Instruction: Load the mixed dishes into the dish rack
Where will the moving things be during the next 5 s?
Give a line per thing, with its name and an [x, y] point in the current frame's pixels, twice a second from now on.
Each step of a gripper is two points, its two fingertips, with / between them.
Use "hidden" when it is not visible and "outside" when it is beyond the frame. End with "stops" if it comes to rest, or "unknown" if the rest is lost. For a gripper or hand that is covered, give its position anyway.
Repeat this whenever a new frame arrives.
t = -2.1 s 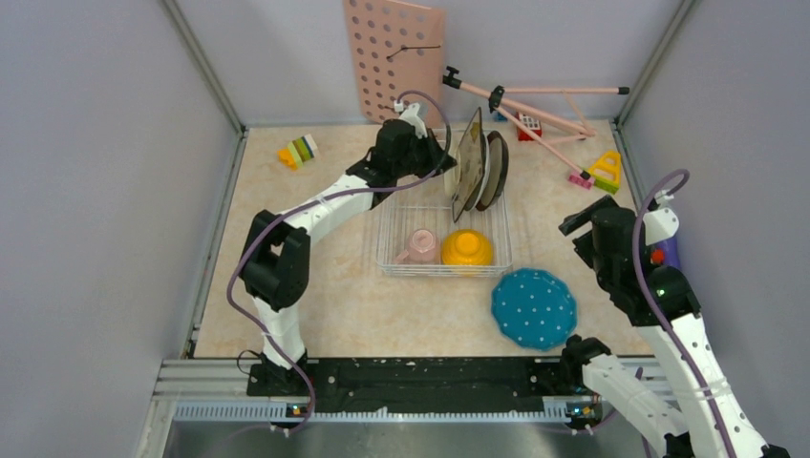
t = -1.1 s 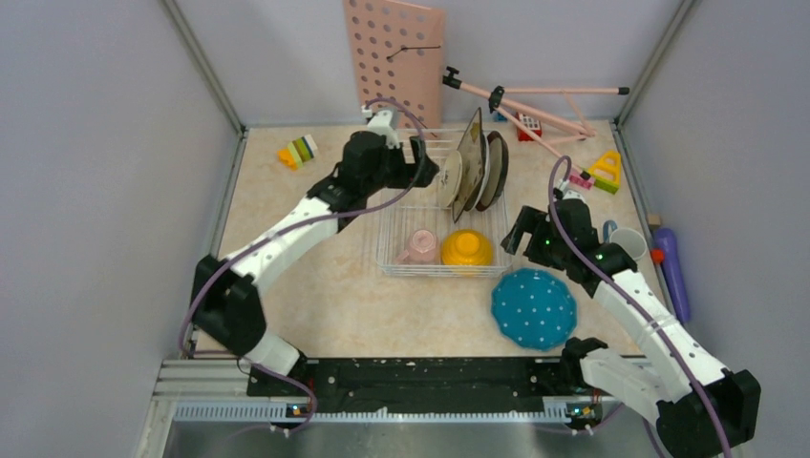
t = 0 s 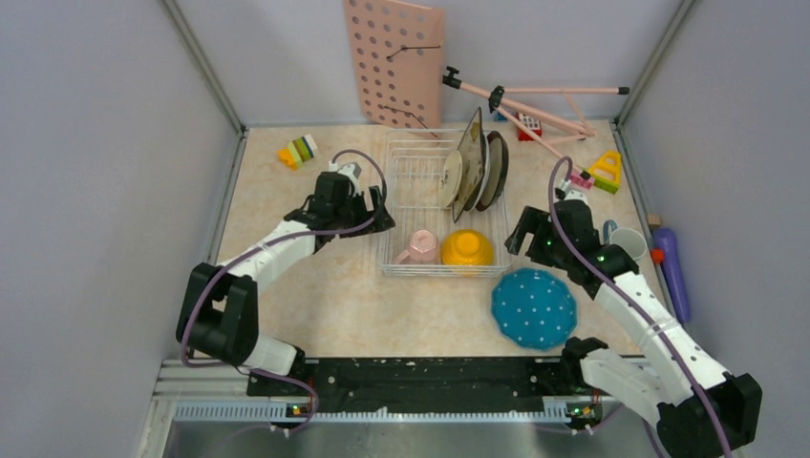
white wire dish rack: [446, 205] [441, 206] [423, 210] [408, 212] [401, 211] stops
blue polka-dot plate: [534, 309] [534, 309] [534, 309] [534, 309] [534, 309] [534, 308] [530, 297] [520, 268] [517, 257] stops
pink mug: [420, 247] [415, 246] [396, 252] [382, 256] [375, 256] [375, 256] [375, 256] [375, 256] [375, 256] hidden [375, 256]
yellow bowl: [467, 249] [462, 250] [444, 255] [430, 258] [425, 257] [425, 257] [425, 257] [425, 257] [425, 257] [425, 257] hidden
small cream plate: [452, 178] [447, 179] [429, 183] [415, 186] stops
large olive square plate: [470, 164] [465, 165] [446, 169] [431, 171] [424, 171] stops
white plate: [480, 171] [475, 171] [456, 175] [441, 177] stops
dark brown plate: [492, 171] [487, 171] [469, 175] [454, 177] stops
robot's left gripper: [366, 229]/[393, 223] [379, 222]/[379, 222] [359, 230]/[359, 229] [339, 233]/[340, 232] [321, 232]/[341, 221] [325, 218]/[343, 209] [378, 227]/[396, 224] [413, 228]/[432, 232] [466, 230]/[480, 250] [485, 250]/[491, 274] [500, 253]/[503, 278]
robot's right gripper: [508, 241]/[540, 251] [514, 245]/[545, 256] [517, 252]/[548, 265] [523, 279]/[555, 298] [513, 279]/[541, 299] [504, 268]/[529, 287] [492, 241]/[515, 260] [487, 207]/[507, 226] [533, 236]/[558, 258] [536, 282]/[552, 297] [538, 286]/[539, 287]

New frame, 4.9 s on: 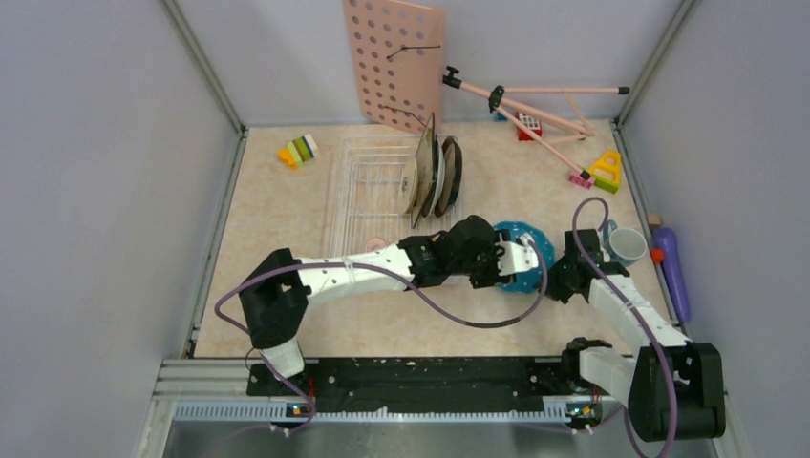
blue polka-dot plate: [519, 257] [519, 260] [516, 263] [509, 262] [510, 259] [514, 260] [467, 240] [431, 216] [396, 188] [369, 160] [388, 153]
robot's left gripper: [498, 251]/[502, 275] [503, 265]/[502, 291] [499, 274]/[496, 308] [504, 271]/[503, 294] [508, 271]/[508, 279] [507, 270]/[511, 279] [460, 236]/[465, 241] [395, 204]/[402, 205] [361, 174]/[369, 172] [367, 155]/[374, 152] [386, 149]/[394, 147]
robot's right gripper: [538, 287]/[539, 289] [544, 282]/[545, 283] [542, 285]/[543, 286] [538, 280]/[539, 281] [538, 244]/[557, 270] [588, 214]/[610, 244] [587, 223]/[609, 252] [578, 230]/[600, 258] [540, 240]/[564, 257] [532, 233]/[555, 246] [530, 234]/[554, 246]

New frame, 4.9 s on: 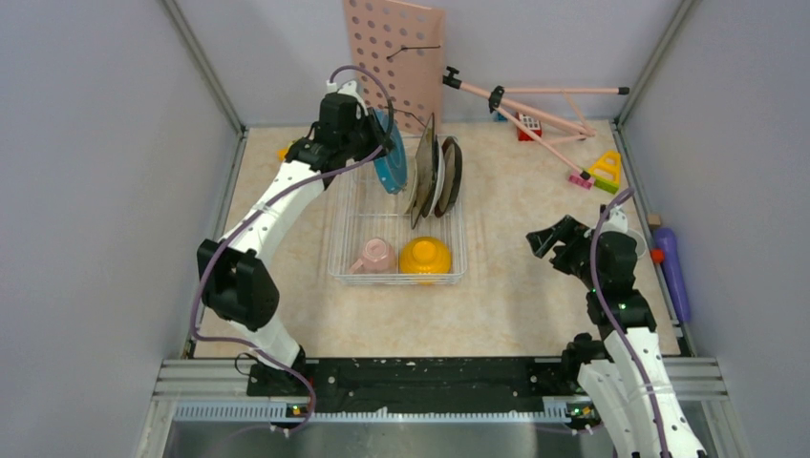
blue polka-dot plate: [389, 152] [385, 158] [387, 164] [397, 175] stops
blue mug: [624, 244] [624, 244] [624, 244] [624, 244] [624, 244] hidden [624, 244] [622, 246] [618, 249] [604, 252] [582, 229]
robot's left gripper: [385, 146]/[392, 144] [383, 151]/[390, 149] [387, 160]/[395, 159] [387, 168]/[407, 166] [386, 153]/[410, 150] [350, 165]/[376, 162] [334, 207]/[359, 206] [321, 222]/[347, 222] [321, 228]/[347, 228] [327, 229]/[353, 229] [349, 227]/[373, 230]
robot's right gripper: [530, 234]/[554, 246] [528, 235]/[552, 248] [527, 235]/[552, 248] [528, 236]/[552, 249] [533, 236]/[559, 249] [570, 230]/[595, 254] [601, 220]/[626, 249] [611, 212]/[630, 241] [596, 226]/[611, 250] [595, 243]/[597, 246] [570, 218]/[572, 221]

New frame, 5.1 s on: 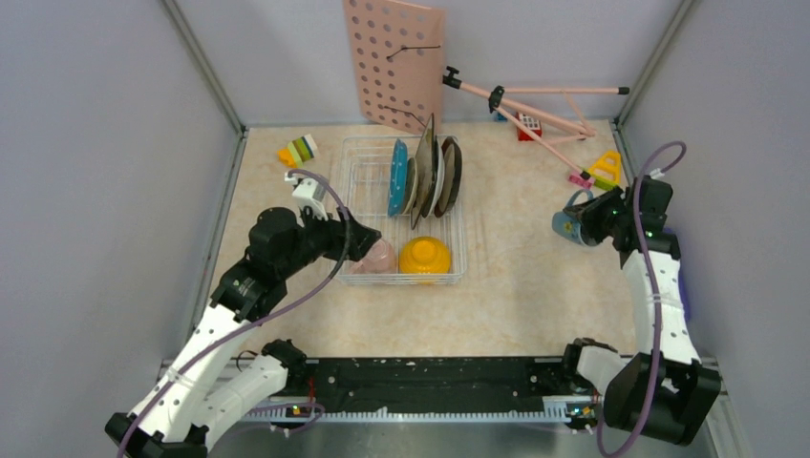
blue mug: [577, 223] [545, 214] [517, 223] [491, 221] [475, 223] [463, 224] [459, 226] [416, 204] [382, 197] [367, 209] [369, 213]
robot's left gripper: [354, 227]/[379, 232] [373, 217]/[396, 230] [404, 219]/[420, 240] [439, 217]/[451, 243] [454, 213]/[463, 239] [457, 218]/[464, 241] [449, 223]/[457, 243] [389, 203]/[413, 214] [335, 209]/[366, 210] [340, 208]/[369, 210] [352, 212]/[379, 214]
robot's right gripper: [566, 211]/[568, 214] [536, 202]/[538, 204] [511, 222]/[512, 224] [487, 217]/[487, 219] [467, 221]/[466, 223] [461, 219]/[460, 221] [462, 208]/[459, 224] [469, 213]/[476, 229] [478, 212]/[493, 225] stops

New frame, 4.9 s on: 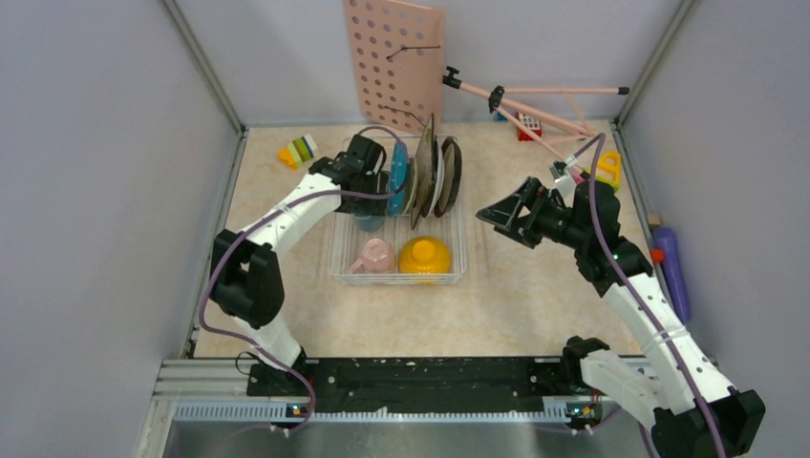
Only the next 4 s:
robot's left gripper: [351, 211]/[378, 213] [353, 211]/[380, 211] [347, 197]/[382, 196] [303, 221]/[336, 210] [284, 233]/[314, 214] [282, 235]/[312, 219] [279, 234]/[311, 226] [279, 232]/[310, 225] [276, 223]/[309, 217]
robot's right gripper: [479, 212]/[495, 225] [481, 215]/[499, 228] [484, 219]/[513, 230] [459, 233]/[483, 237] [465, 227]/[484, 229] [487, 210]/[515, 212] [555, 213]/[592, 225] [547, 226]/[585, 231] [546, 218]/[583, 223]

